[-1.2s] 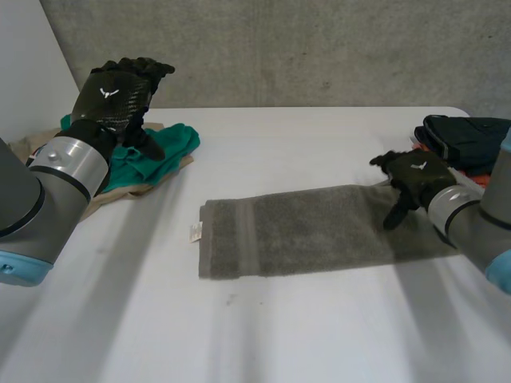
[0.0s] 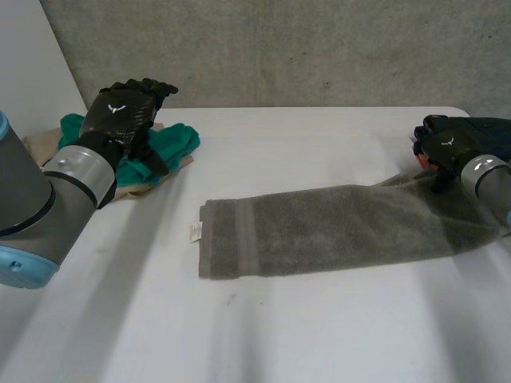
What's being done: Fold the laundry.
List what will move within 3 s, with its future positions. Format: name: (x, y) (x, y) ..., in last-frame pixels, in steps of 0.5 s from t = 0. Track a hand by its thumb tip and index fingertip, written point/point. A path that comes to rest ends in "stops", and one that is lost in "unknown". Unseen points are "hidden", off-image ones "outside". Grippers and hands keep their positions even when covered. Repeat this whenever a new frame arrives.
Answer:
grey towel: (342, 227) (328, 198) (315, 169) (287, 159) (248, 160) (254, 181) (262, 183)
left robot hand: (165, 172)/(176, 90) (181, 162)/(188, 107) (197, 152)/(200, 125) (182, 159)/(183, 143) (146, 177)/(148, 163) (143, 224)/(148, 205) (136, 200)/(144, 186)
right robot hand: (436, 189)/(416, 151) outside outside outside (370, 183)/(361, 166) (373, 225)/(362, 201) (388, 237)/(371, 191)

